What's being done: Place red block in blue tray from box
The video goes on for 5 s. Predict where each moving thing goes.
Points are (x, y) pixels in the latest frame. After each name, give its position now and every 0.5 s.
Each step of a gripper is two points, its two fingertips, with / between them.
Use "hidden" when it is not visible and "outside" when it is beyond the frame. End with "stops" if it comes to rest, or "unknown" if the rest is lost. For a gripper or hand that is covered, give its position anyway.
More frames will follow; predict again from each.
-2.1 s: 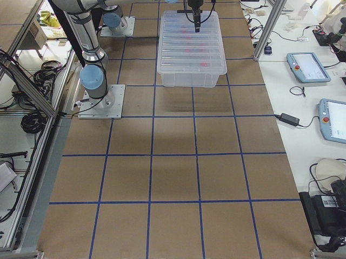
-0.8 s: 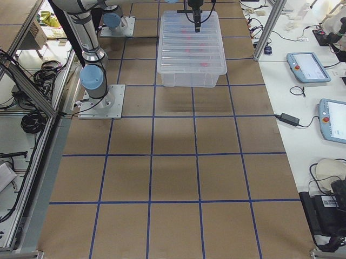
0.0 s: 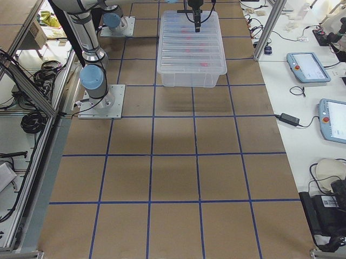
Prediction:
clear plastic box lid: (191, 41) (191, 41) (191, 41) (191, 41) (191, 41) (191, 41) (191, 41) (191, 42) (192, 44) (192, 47) (192, 49)
robot's right gripper: (197, 21)/(198, 31) (196, 21)/(198, 32) (197, 21)/(198, 32) (197, 22)/(199, 33) (199, 31)/(201, 42) (200, 54)/(202, 65) (195, 68)/(197, 79) (194, 72)/(195, 83) (193, 74)/(195, 86) (194, 77)/(197, 89) (195, 81)/(197, 93)

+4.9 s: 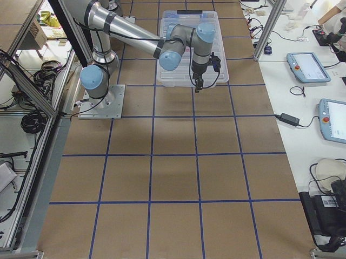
clear plastic box lid: (192, 49) (192, 51) (192, 54) (191, 57) stops
robot's left gripper: outside outside outside outside outside outside outside/(185, 2) (184, 5)/(185, 11) (185, 11)/(185, 18) (185, 19)/(186, 26) (186, 24)/(187, 31)
robot's right gripper: (195, 80)/(197, 92) (195, 82)/(197, 95) (194, 87)/(196, 100) (193, 90)/(196, 102) (193, 91)/(196, 104) (194, 90)/(197, 103) (199, 82)/(203, 95) (198, 64)/(202, 78) (198, 44)/(199, 56) (194, 26)/(194, 38) (194, 25)/(194, 37)

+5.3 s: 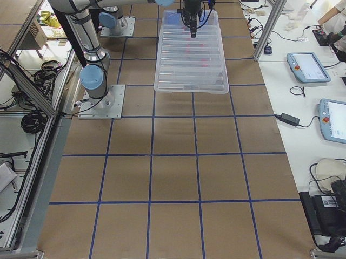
red block: (184, 31) (185, 31) (186, 27) (186, 24) hidden hidden hidden hidden hidden hidden hidden
robot's left gripper: (187, 26)/(188, 33) (187, 28)/(188, 35) (189, 30)/(189, 37) (189, 33)/(189, 38) (189, 35)/(189, 37) (191, 32)/(191, 34) (190, 27)/(190, 29) (189, 19)/(189, 21) (191, 3)/(192, 5) outside outside

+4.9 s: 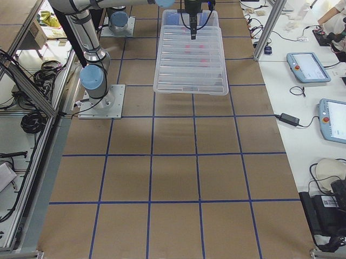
robot's left gripper: outside (188, 1)/(188, 3) (188, 8)/(188, 9) (188, 12)/(188, 13) (189, 10)/(189, 14) outside/(192, 3) outside outside outside outside outside

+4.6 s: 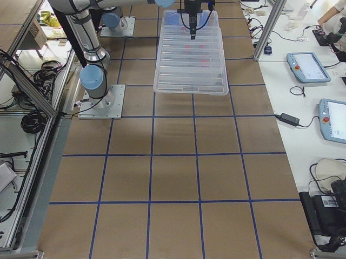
clear plastic box lid: (191, 59) (191, 59) (191, 59) (191, 59) (191, 59) (191, 59) (191, 59) (191, 57) (191, 54) (191, 50) (191, 43)
robot's right gripper: (193, 28)/(193, 39) (193, 28)/(193, 39) (195, 32)/(195, 43) (200, 64)/(202, 77) (200, 92)/(202, 106) (195, 103)/(196, 117) (195, 102)/(196, 116) (196, 97)/(197, 111) (197, 93)/(199, 106) (197, 88)/(200, 101) (197, 80)/(200, 92)

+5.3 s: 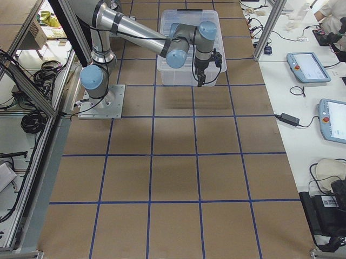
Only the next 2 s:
robot's right gripper: (197, 75)/(199, 87) (198, 73)/(201, 85) (201, 63)/(204, 75) (195, 40)/(196, 52) (191, 28)/(191, 39)

